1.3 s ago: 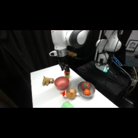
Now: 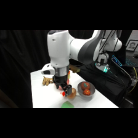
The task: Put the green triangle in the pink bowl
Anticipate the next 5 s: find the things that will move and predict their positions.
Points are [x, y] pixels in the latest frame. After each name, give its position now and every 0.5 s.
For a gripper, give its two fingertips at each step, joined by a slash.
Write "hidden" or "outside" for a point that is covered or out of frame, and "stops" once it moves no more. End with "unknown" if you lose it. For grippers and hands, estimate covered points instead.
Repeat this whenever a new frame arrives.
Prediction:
green triangular block: [67, 106] [67, 106] [67, 106] [67, 106] [67, 105] [67, 103] [66, 100] [63, 90] [60, 79] [59, 75] [59, 77]
black robot gripper: [57, 89]/[66, 96] [58, 101]/[67, 109] [61, 105]/[69, 113] [63, 106]/[71, 113] [64, 104]/[72, 111] [66, 103]/[72, 109] [66, 100]/[72, 106] [63, 90]/[68, 95] [61, 79]/[63, 84] [59, 75]/[61, 79] [59, 78]/[60, 81]

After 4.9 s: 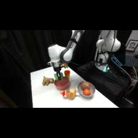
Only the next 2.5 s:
green triangular block: [59, 76] [60, 79] [62, 82] stops
black robot gripper: [59, 77]/[60, 80] [59, 79]/[61, 83] [59, 79]/[61, 85] [59, 75]/[62, 83] [60, 71]/[62, 78] [60, 69]/[63, 75]

